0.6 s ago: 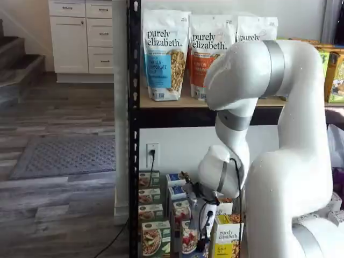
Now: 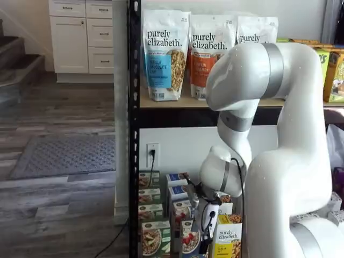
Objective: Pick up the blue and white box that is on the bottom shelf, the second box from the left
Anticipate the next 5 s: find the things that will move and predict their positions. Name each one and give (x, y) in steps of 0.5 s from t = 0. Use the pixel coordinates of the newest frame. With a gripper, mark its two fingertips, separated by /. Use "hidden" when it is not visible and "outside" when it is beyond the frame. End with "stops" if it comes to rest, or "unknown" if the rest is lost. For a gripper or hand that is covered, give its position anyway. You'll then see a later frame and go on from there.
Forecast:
robot gripper: (202, 253)/(206, 248) (202, 250)/(205, 245) (201, 247)/(205, 242) (199, 241)/(202, 237) (197, 238)/(201, 233) (197, 236)/(200, 232) (196, 236)/(200, 232) (194, 237)/(198, 233) (193, 239)/(197, 235) (194, 242)/(197, 237) (194, 243)/(198, 239)

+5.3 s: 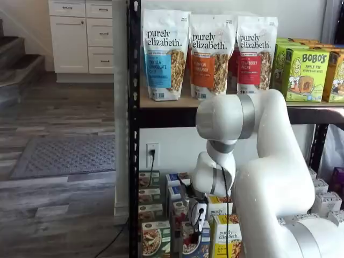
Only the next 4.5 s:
blue and white oatmeal box: (195, 246) (196, 246) (196, 246) (196, 246) (196, 247) (198, 249) (201, 251) (205, 254) (210, 253) (218, 247)
robot gripper: (194, 243)/(198, 239) (193, 243)/(197, 239) (194, 243)/(197, 239) (194, 242)/(197, 239) (194, 243)/(197, 240) (196, 246)/(199, 242) (199, 248)/(202, 245) (203, 251)/(206, 247) (207, 251)/(211, 247) (216, 245)/(219, 240)

